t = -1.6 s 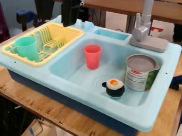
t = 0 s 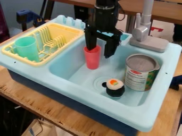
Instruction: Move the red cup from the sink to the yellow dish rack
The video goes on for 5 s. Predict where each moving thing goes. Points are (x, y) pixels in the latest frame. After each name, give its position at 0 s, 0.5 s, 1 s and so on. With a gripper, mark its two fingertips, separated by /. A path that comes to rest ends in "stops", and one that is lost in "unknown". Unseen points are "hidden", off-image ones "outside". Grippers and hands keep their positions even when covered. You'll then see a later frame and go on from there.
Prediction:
red cup: (92, 56) (89, 55) (85, 54) (73, 41) (54, 19) (39, 3) (42, 14) (44, 24) (46, 29) (49, 32) (50, 34)
black robot gripper: (91, 50)/(108, 58) (89, 54)/(100, 59) (87, 57)/(93, 60) (75, 44)/(78, 47) (56, 20)/(59, 22) (41, 4)/(44, 5) (43, 15)/(47, 17) (46, 27)/(49, 29) (49, 32)/(52, 34) (52, 34)/(56, 36) (50, 28)/(62, 30)

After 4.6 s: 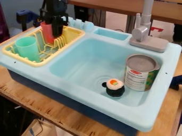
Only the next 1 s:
black robot gripper: (53, 35)/(57, 37) (50, 26)/(64, 28) (43, 0)/(58, 3)

